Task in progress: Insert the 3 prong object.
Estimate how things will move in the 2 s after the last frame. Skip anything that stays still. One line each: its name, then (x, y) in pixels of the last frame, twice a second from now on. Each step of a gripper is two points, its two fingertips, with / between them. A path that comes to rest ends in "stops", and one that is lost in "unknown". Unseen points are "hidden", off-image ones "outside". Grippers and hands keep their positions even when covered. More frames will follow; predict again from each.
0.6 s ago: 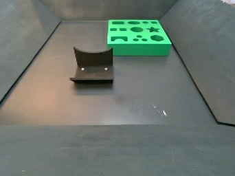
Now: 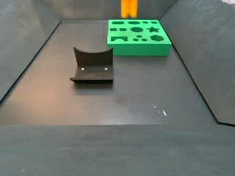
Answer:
orange three-prong peg: (129, 1) (137, 17) (140, 22) (141, 24) (140, 33)
robot gripper: outside (127, 19)/(149, 19) (130, 22)/(151, 21) (130, 24)/(151, 24) (130, 34)/(150, 33)

